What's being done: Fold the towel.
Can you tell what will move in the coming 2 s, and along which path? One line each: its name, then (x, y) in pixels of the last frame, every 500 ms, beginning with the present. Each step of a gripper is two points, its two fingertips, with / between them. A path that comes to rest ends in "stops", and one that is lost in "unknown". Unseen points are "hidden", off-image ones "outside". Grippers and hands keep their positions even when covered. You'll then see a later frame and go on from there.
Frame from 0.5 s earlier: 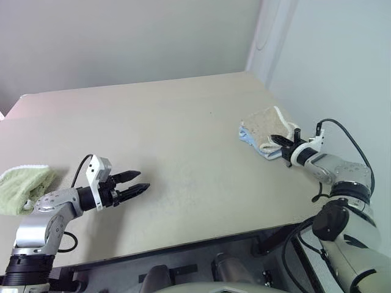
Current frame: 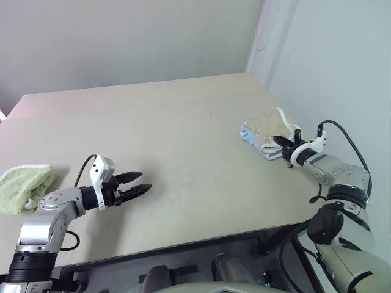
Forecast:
right gripper: (273, 137)/(274, 141) (280, 128)/(280, 139) (280, 124)/(282, 147) (281, 126)/(283, 147) (288, 137)/(290, 151)

